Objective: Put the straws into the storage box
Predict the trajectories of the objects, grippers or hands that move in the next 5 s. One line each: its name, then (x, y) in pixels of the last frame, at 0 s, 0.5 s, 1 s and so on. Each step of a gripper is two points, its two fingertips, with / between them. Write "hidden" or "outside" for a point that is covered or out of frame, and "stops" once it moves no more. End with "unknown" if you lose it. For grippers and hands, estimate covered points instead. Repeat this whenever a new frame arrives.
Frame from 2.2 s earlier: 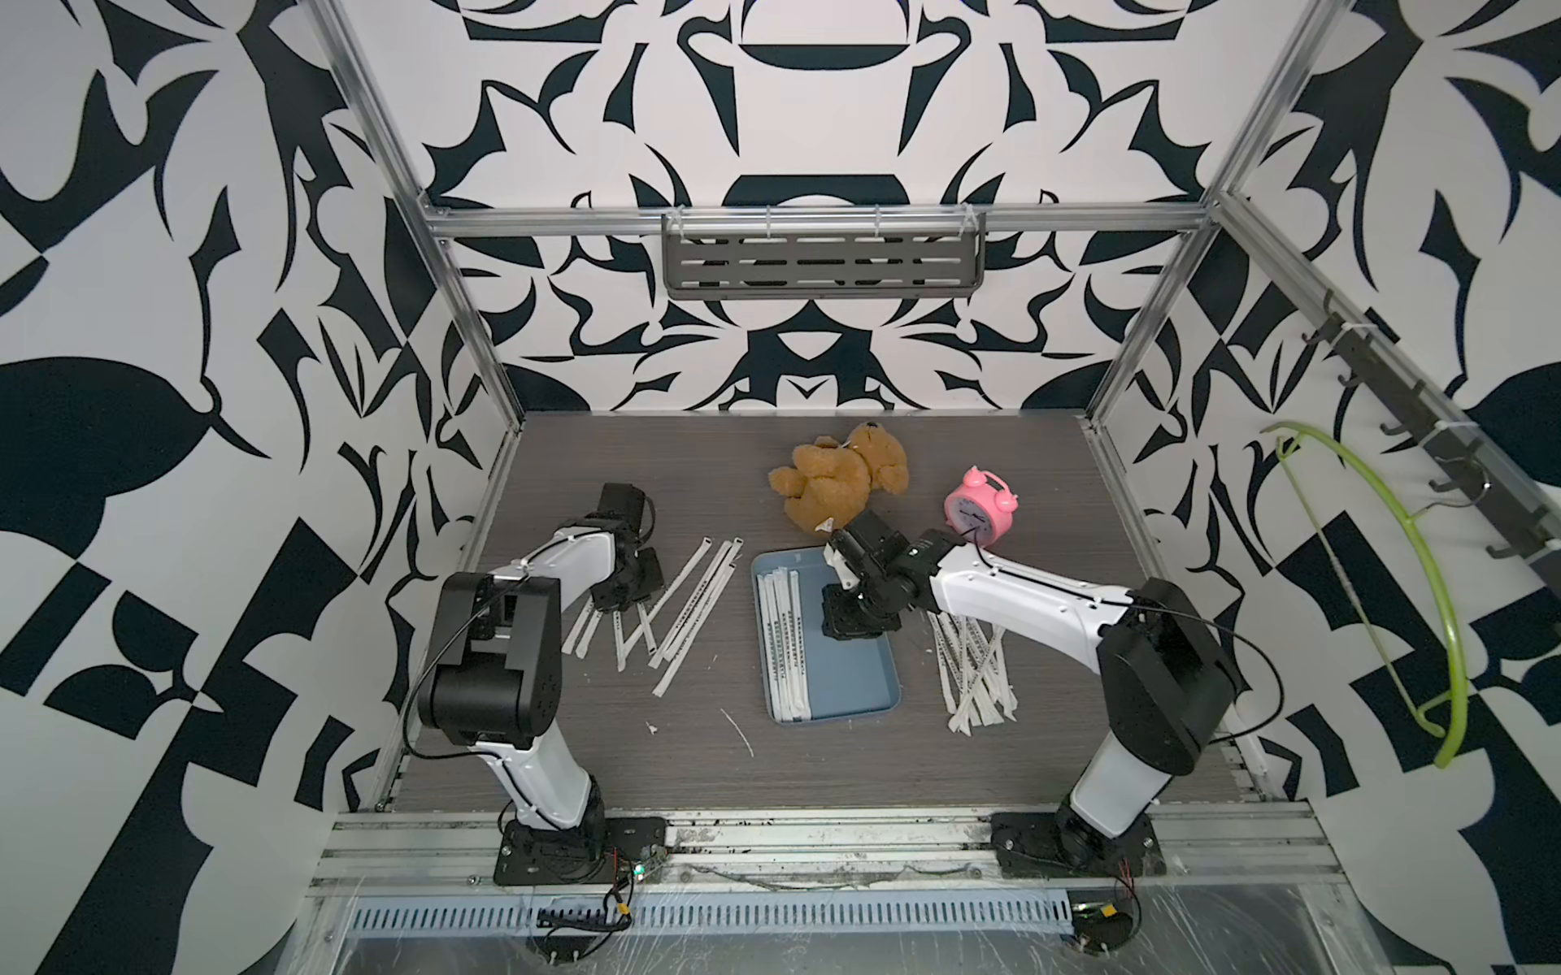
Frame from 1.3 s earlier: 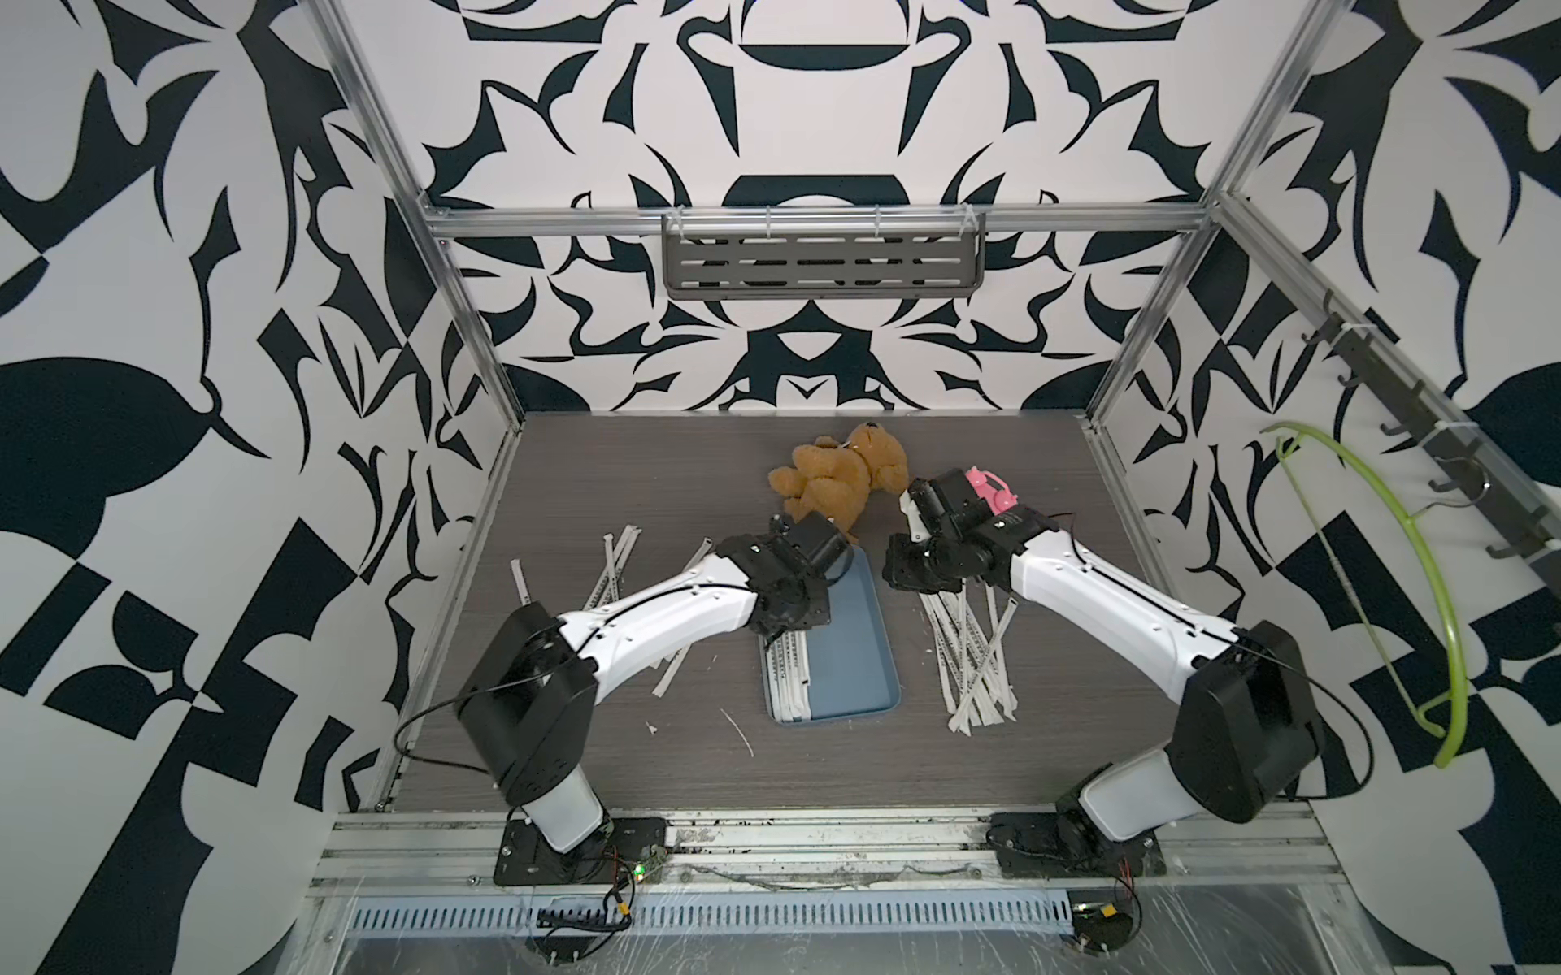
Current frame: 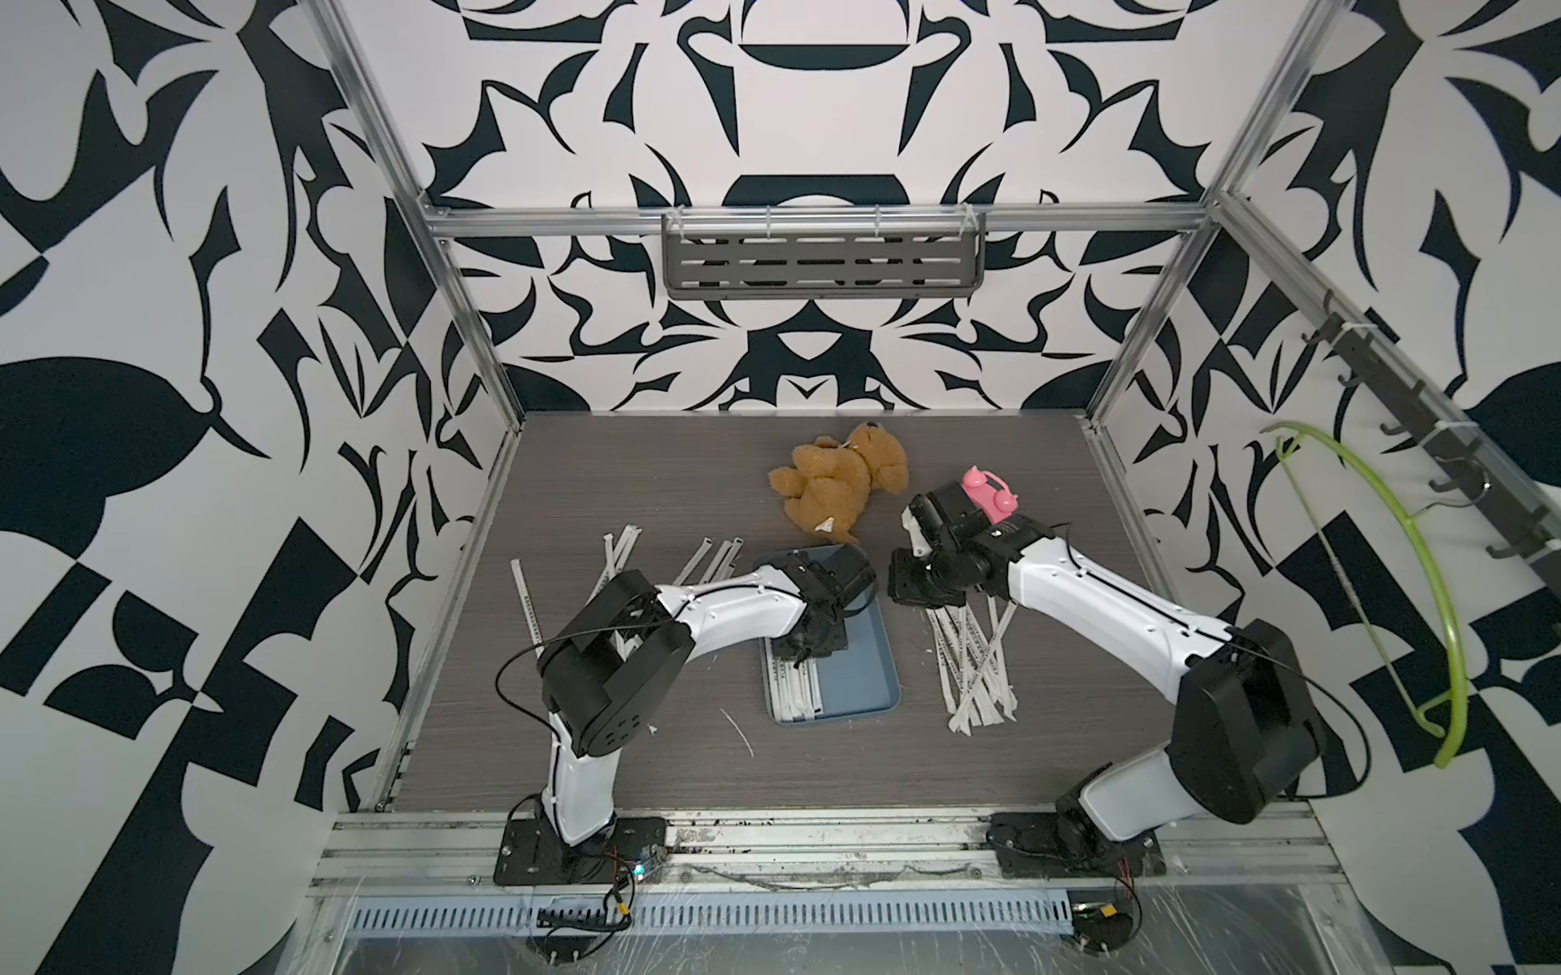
white wrapped straw: (966, 643) (966, 643) (966, 643) (966, 643) (964, 643) (945, 636) (900, 620) (833, 617) (816, 633) stops
white wrapped straw: (983, 665) (983, 665) (983, 665) (982, 665) (980, 665) (977, 665) (960, 673) (930, 695) stops
robot's left gripper: (808, 645)/(815, 645) (809, 637)/(823, 635) (747, 584)/(788, 581) (733, 606)/(774, 601) (740, 606)/(779, 600) (742, 606)/(781, 601) (741, 606)/(779, 601) (722, 608)/(760, 600) stops
robot's right gripper: (889, 592)/(896, 593) (903, 593)/(909, 595) (999, 637)/(1008, 640) (964, 651)/(976, 653) (958, 647)/(970, 649) (951, 639)/(955, 640) (894, 624)/(897, 624) (833, 618)/(833, 618) (815, 635)/(816, 635) (816, 642)/(821, 643) (822, 641)/(833, 642)

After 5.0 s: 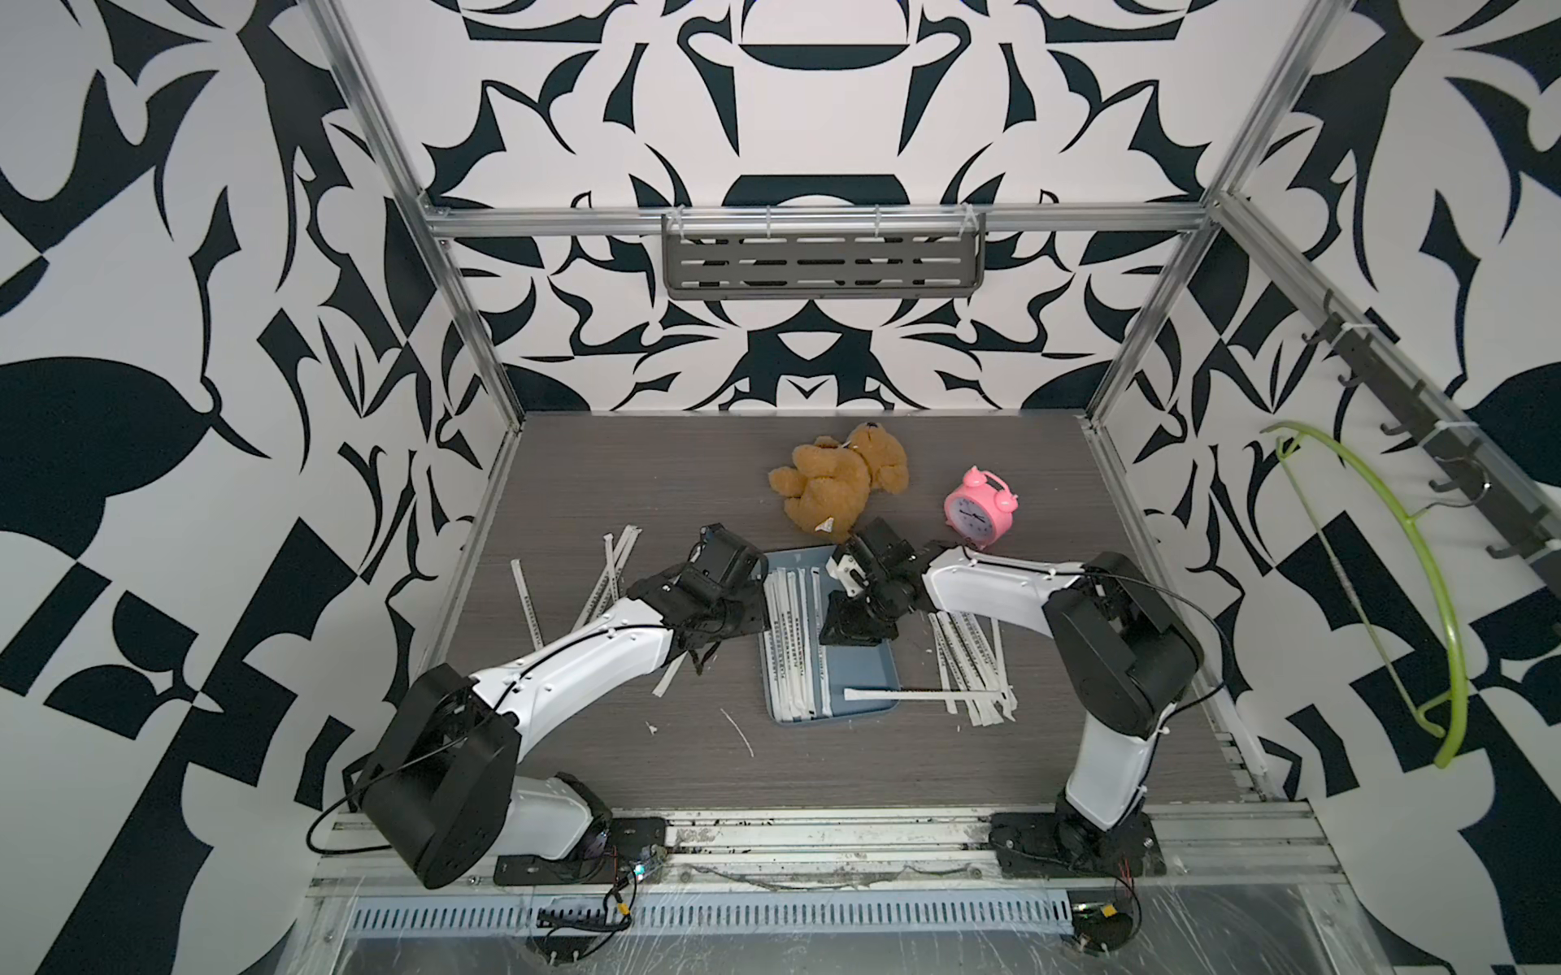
robot's left gripper: (730, 613)/(765, 606) (737, 614)/(769, 608) (743, 617)/(775, 612) (744, 616)/(776, 611) (772, 591)/(803, 589) (838, 613)/(873, 629) (831, 615)/(867, 633) (930, 678)/(961, 708) (924, 681)/(948, 712) (932, 693)/(942, 709) (933, 689)/(934, 692)
robot's right gripper: (821, 641)/(832, 642) (813, 639)/(826, 637) (818, 636)/(826, 635) (816, 636)/(823, 636) (812, 614)/(826, 614) (916, 588)/(931, 592) (937, 602)/(953, 606) (989, 588)/(1005, 597) stops

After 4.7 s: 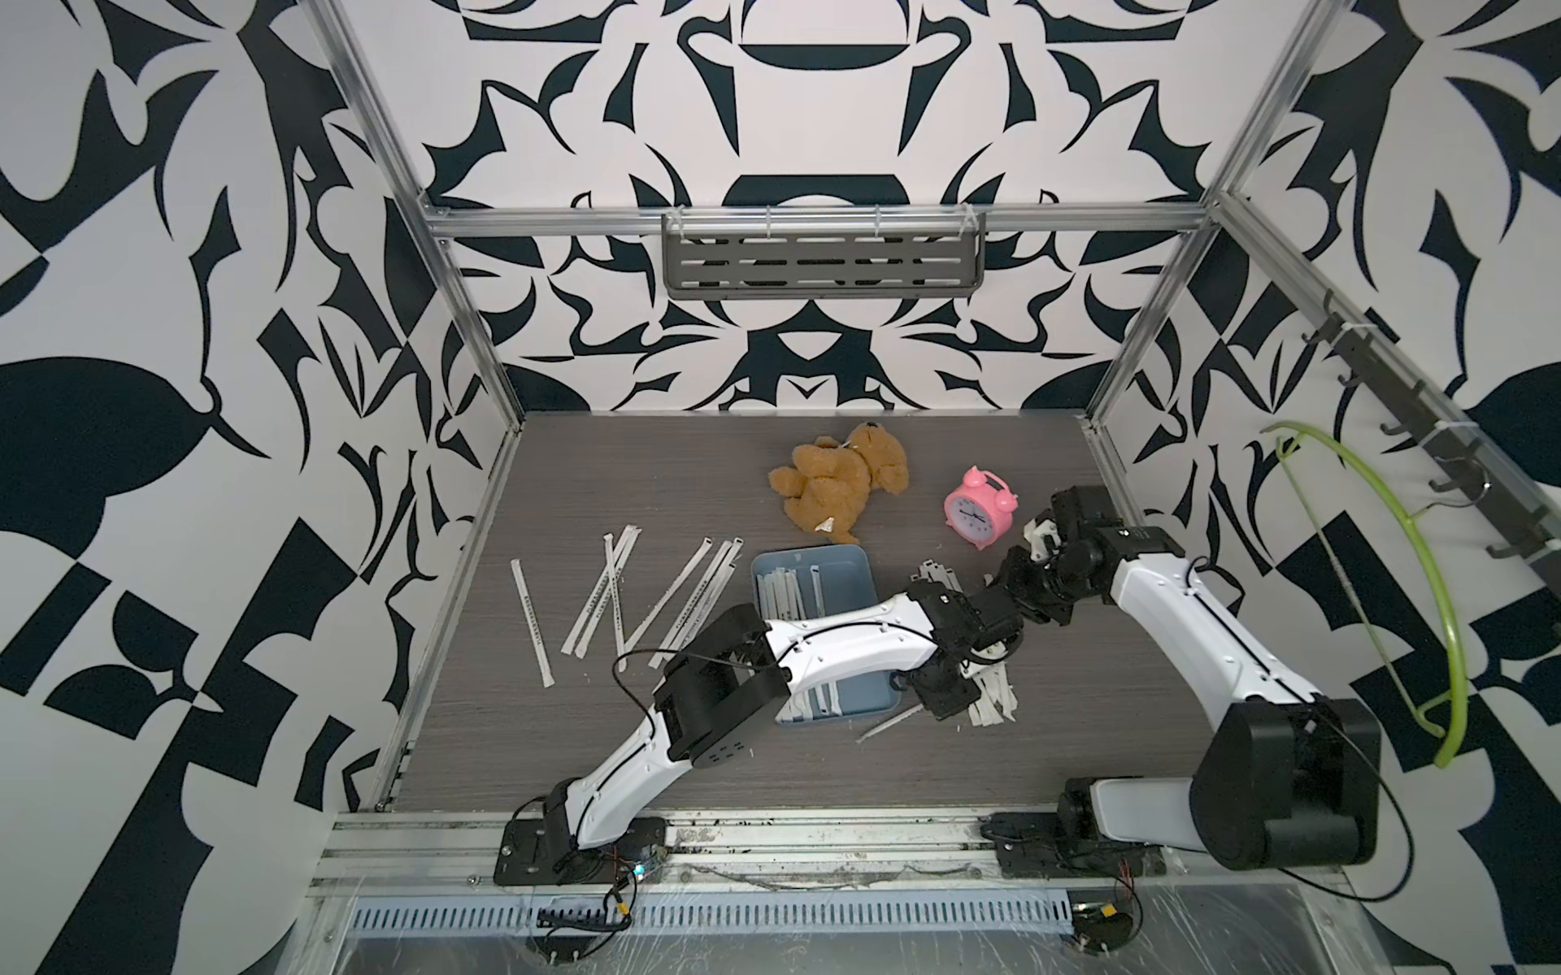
white wrapped straw: (924, 702) (888, 652) (851, 602) (844, 612) (839, 630) (832, 639) (828, 639) stops
robot's left gripper: (939, 696)/(942, 701) (928, 662)/(929, 663) (845, 590)/(846, 590) (844, 607)/(845, 607) (834, 625)/(842, 623) (828, 612)/(841, 610) (760, 614)/(782, 610) (759, 627)/(781, 622) (763, 625)/(783, 620) (720, 608)/(742, 604) (661, 589)/(684, 587)
robot's right gripper: (985, 595)/(998, 603) (983, 593)/(995, 601) (933, 589)/(944, 593) (914, 600)/(925, 603) (884, 622)/(895, 624) (856, 633)/(864, 633) (834, 629)/(847, 630) (828, 624)/(835, 624) (818, 629)/(824, 629) (818, 625)/(836, 623) (824, 607)/(841, 605)

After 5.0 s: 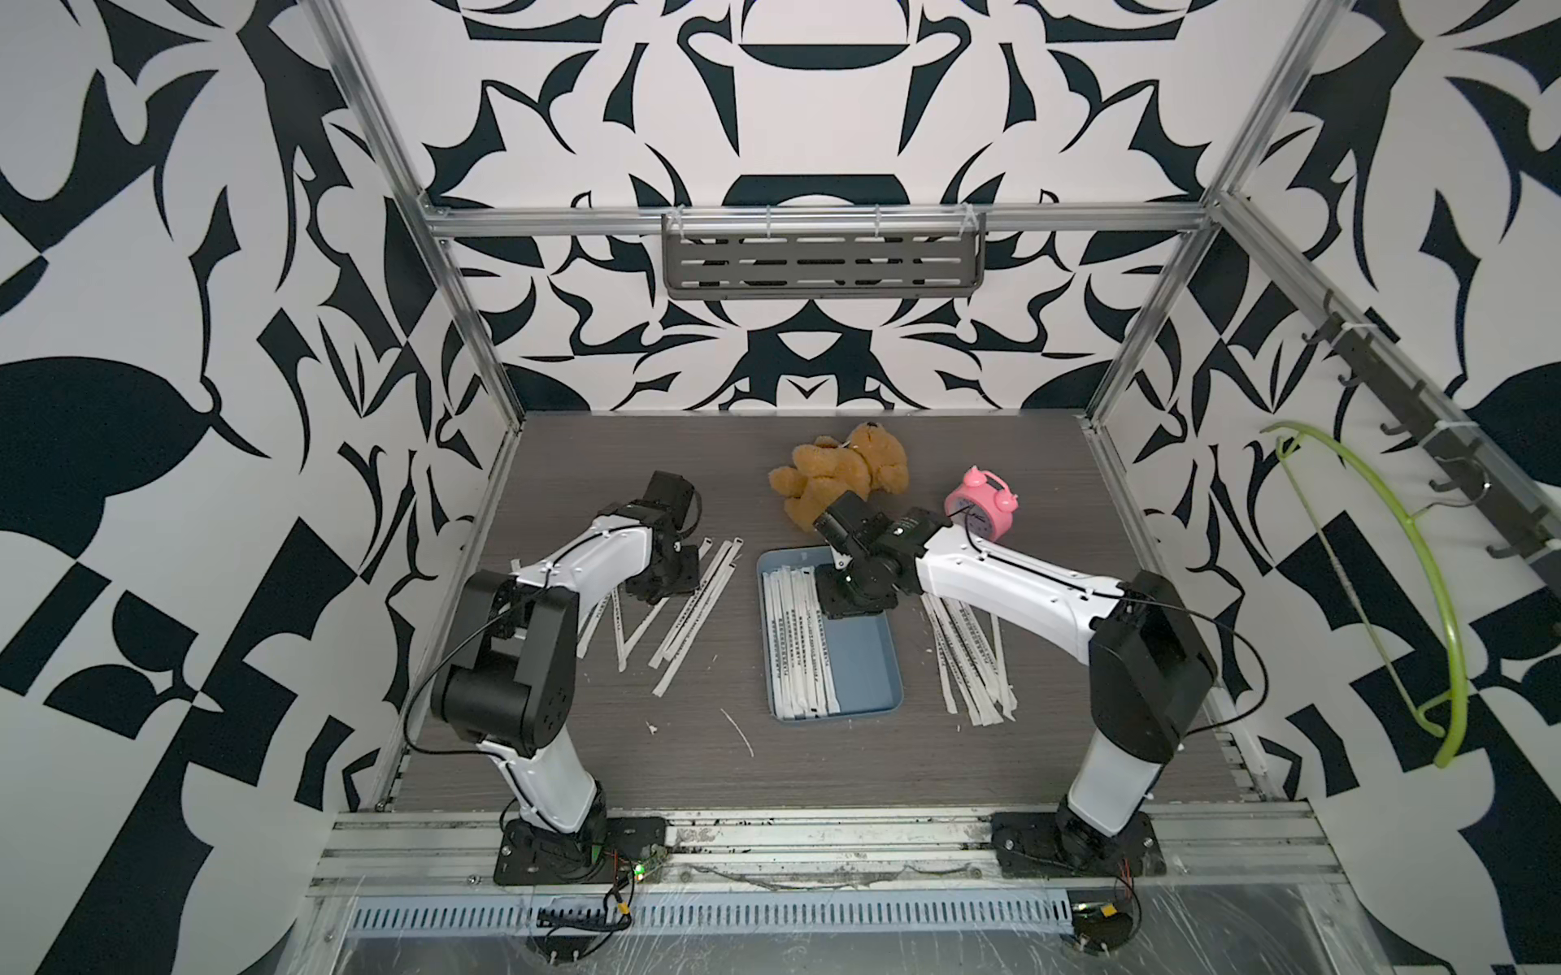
white wrapped straw: (615, 602) (615, 602) (615, 602) (614, 603) (615, 602) (664, 597) (821, 631) (835, 641) stops
robot's left gripper: (661, 589)/(684, 587) (608, 602)/(631, 596) (614, 619)/(631, 613) (610, 621)/(623, 616) (615, 621)/(619, 620) (650, 589)/(651, 589) (823, 637)/(824, 637) (839, 654)/(841, 653) (837, 658)/(839, 658) (834, 659)/(839, 659) (839, 648)/(854, 646)
robot's right gripper: (824, 607)/(841, 605) (830, 610)/(848, 608) (833, 609)/(850, 607) (834, 609)/(850, 607) (834, 607)/(848, 606) (839, 598)/(853, 597) (918, 560)/(930, 562) (920, 570)/(933, 572) stops

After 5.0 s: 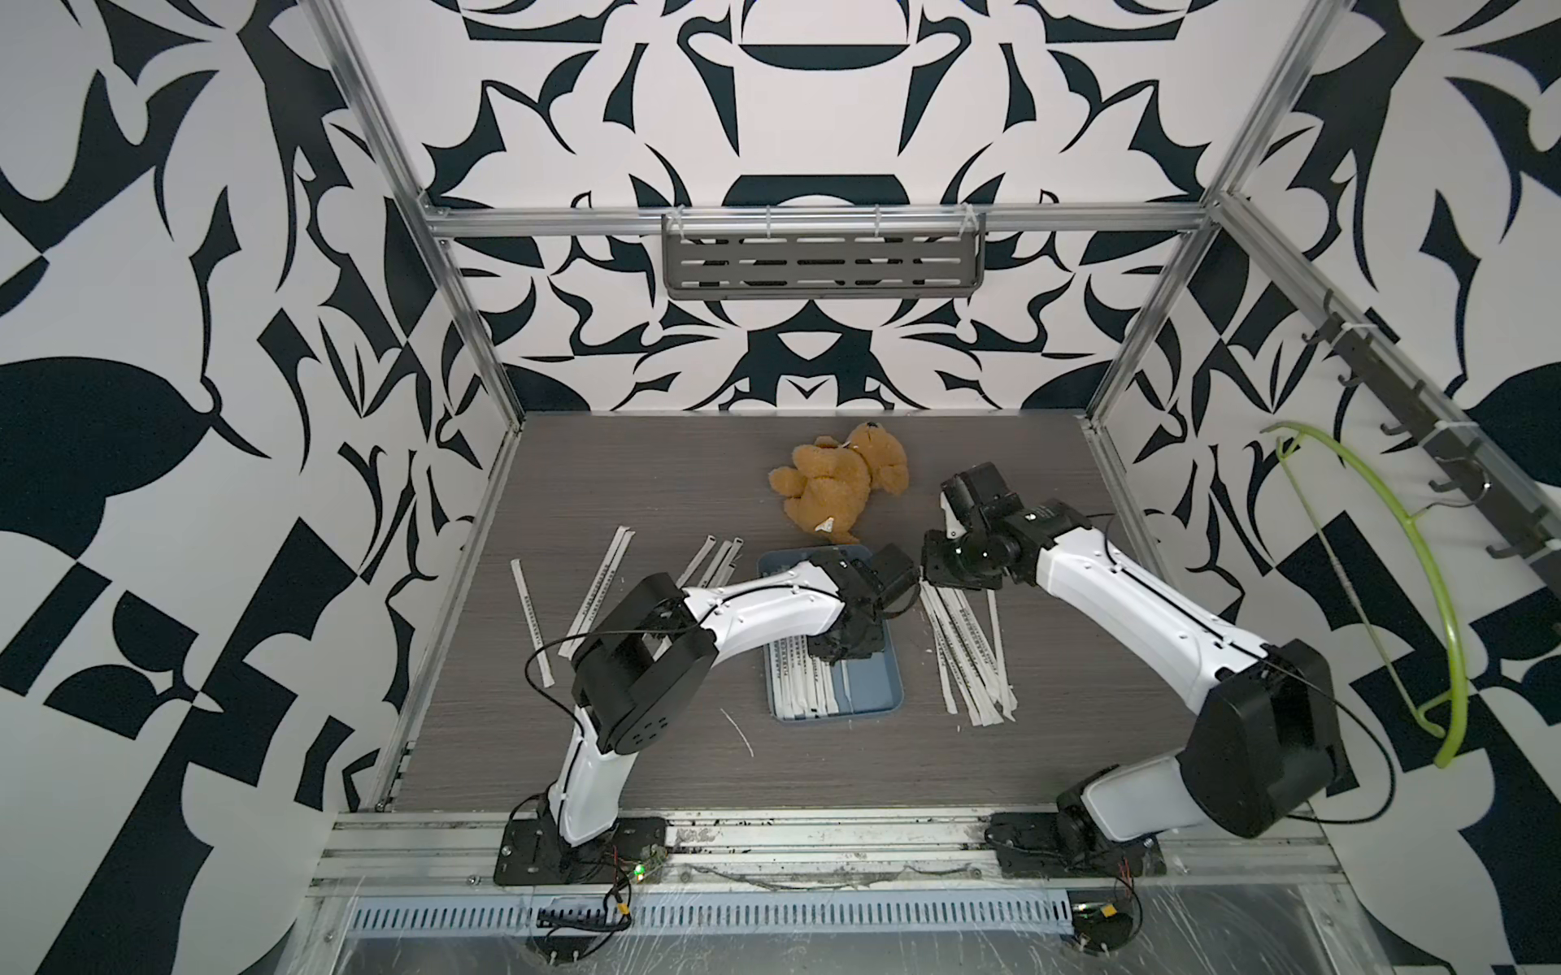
white wrapped straw: (998, 643) (998, 643) (998, 643) (998, 643) (998, 643) (998, 643) (998, 643) (998, 643) (999, 643) (990, 636) (869, 630)
robot's left gripper: (839, 648)/(854, 646) (830, 634)/(853, 633) (700, 609)/(736, 603) (706, 622)/(741, 615) (716, 624)/(749, 617) (718, 624)/(751, 617) (722, 611)/(755, 605) (726, 591)/(772, 590) (738, 592)/(782, 591) (739, 590)/(783, 590) (714, 590)/(757, 584)
robot's right gripper: (926, 570)/(939, 572) (947, 587)/(958, 589) (850, 624)/(866, 624) (837, 629)/(852, 629) (829, 629)/(839, 629) (827, 630)/(836, 630) (850, 595)/(865, 596) (998, 620)/(1018, 626) (993, 641)/(1006, 644) (992, 639)/(994, 639) (853, 620)/(855, 620)

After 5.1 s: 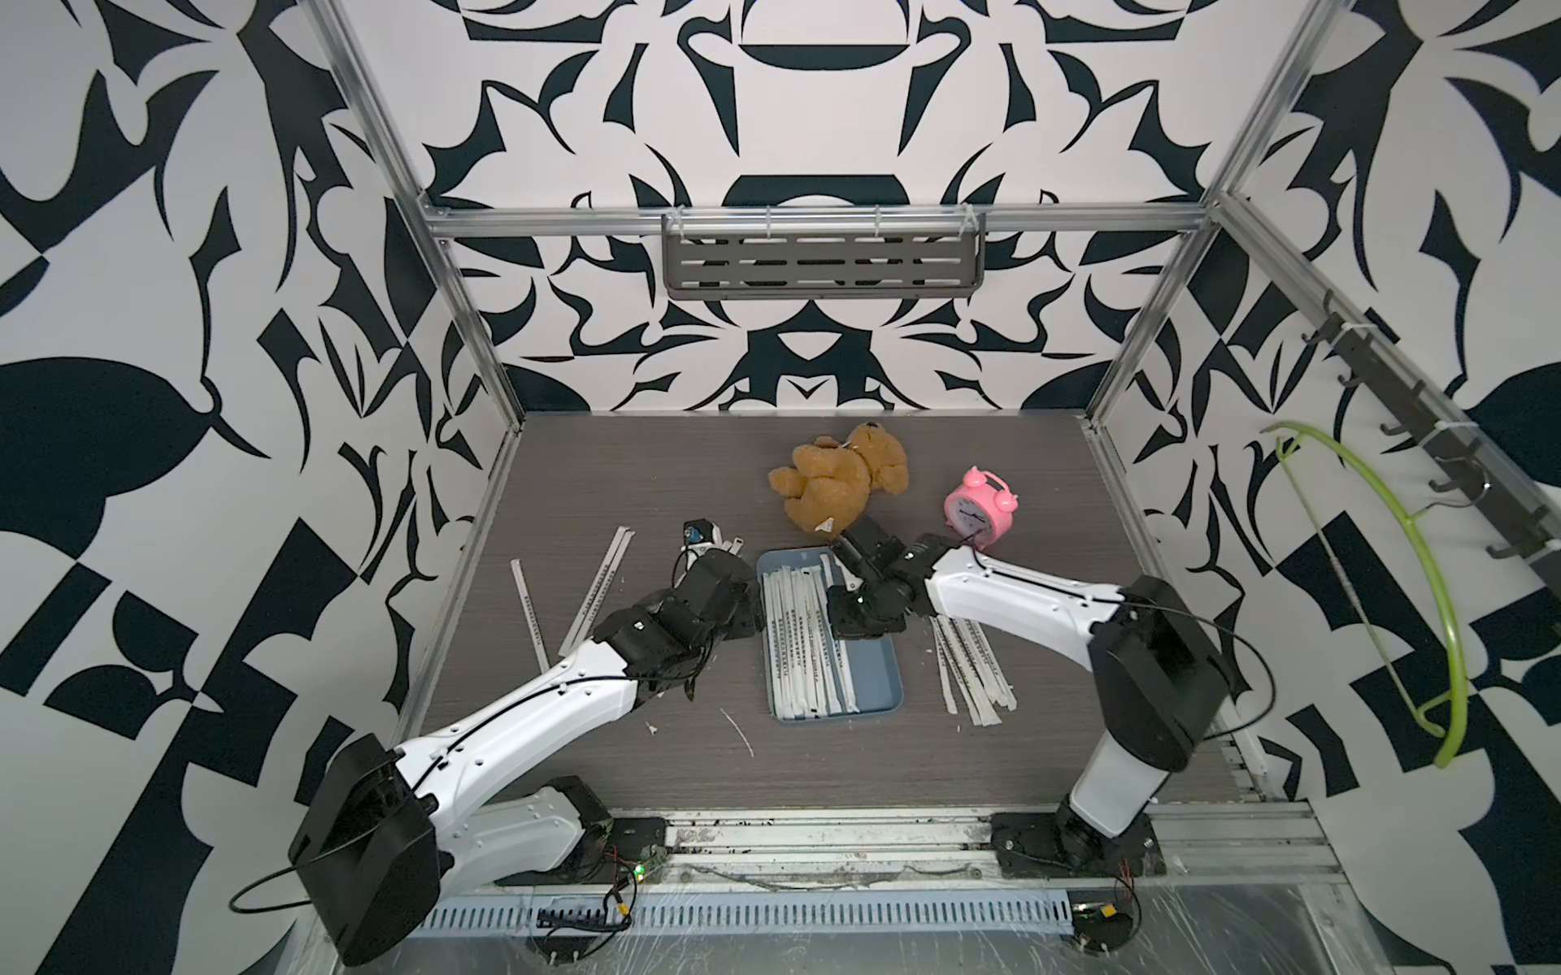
white wrapped straw: (668, 597) (668, 597) (668, 597) (668, 597) (668, 597) (668, 597) (668, 597) (668, 597) (665, 597) (659, 596) (722, 593)
robot's left gripper: (714, 596)/(757, 590) (724, 612)/(765, 606) (724, 613)/(766, 607) (725, 613)/(766, 607) (698, 605)/(737, 597) (624, 600)/(655, 587) (637, 604)/(665, 594) (650, 591)/(676, 585) (657, 595)/(676, 592) (661, 593)/(664, 593) (699, 555)/(700, 555)
robot's right gripper: (840, 627)/(842, 627) (841, 639)/(843, 639) (844, 632)/(848, 632) (842, 634)/(847, 633) (838, 632)/(851, 632) (839, 617)/(857, 616) (842, 620)/(859, 620) (843, 624)/(860, 623) (841, 624)/(858, 623) (841, 624)/(857, 624) (856, 609)/(873, 608)

